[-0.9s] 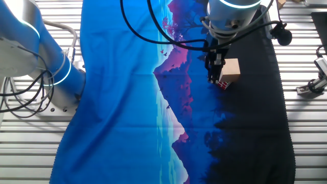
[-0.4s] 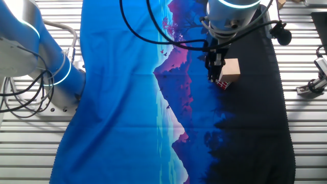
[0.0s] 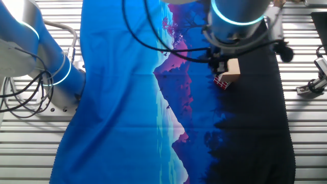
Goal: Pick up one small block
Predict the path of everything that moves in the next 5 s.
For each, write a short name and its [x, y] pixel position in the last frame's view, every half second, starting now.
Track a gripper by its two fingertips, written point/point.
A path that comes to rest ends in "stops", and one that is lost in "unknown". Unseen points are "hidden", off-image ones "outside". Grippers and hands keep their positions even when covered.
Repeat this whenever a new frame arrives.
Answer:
gripper: [213, 58]/[214, 73] [230, 60]/[230, 62] [245, 65]/[245, 65] [251, 62]/[251, 62] [250, 60]/[250, 63] [245, 51]/[246, 67] [244, 49]/[245, 74] [243, 50]/[243, 75] [236, 54]/[236, 76] [234, 58]/[234, 78] [233, 60]/[233, 78]

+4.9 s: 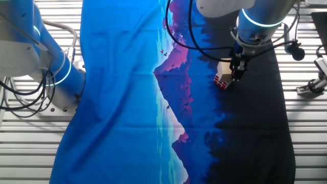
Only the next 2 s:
wooden block: [228, 70] [231, 67] [230, 62] [217, 61] [208, 60]
gripper: [234, 60]/[233, 78] [234, 61]/[234, 76] [237, 53]/[237, 69] [222, 53]/[221, 70] [213, 51]/[212, 68]

